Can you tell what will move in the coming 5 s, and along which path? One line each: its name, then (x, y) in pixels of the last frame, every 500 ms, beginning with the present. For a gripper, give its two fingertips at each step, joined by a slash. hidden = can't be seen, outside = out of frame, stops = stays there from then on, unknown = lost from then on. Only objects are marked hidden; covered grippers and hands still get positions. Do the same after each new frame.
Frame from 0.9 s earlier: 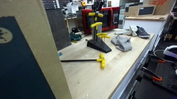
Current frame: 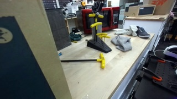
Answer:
yellow T-handle hex key: (96, 22) (96, 23) (96, 24) (96, 24) (95, 25) (95, 26) stops
gripper: (95, 18)/(96, 18) (95, 19)/(97, 19) (95, 19)/(97, 19) (94, 20)/(96, 20) (94, 21)/(96, 21) (93, 20)/(97, 20) (92, 11)/(100, 11) outside (93, 3)/outside (90, 2)/outside (89, 7)/(85, 2)

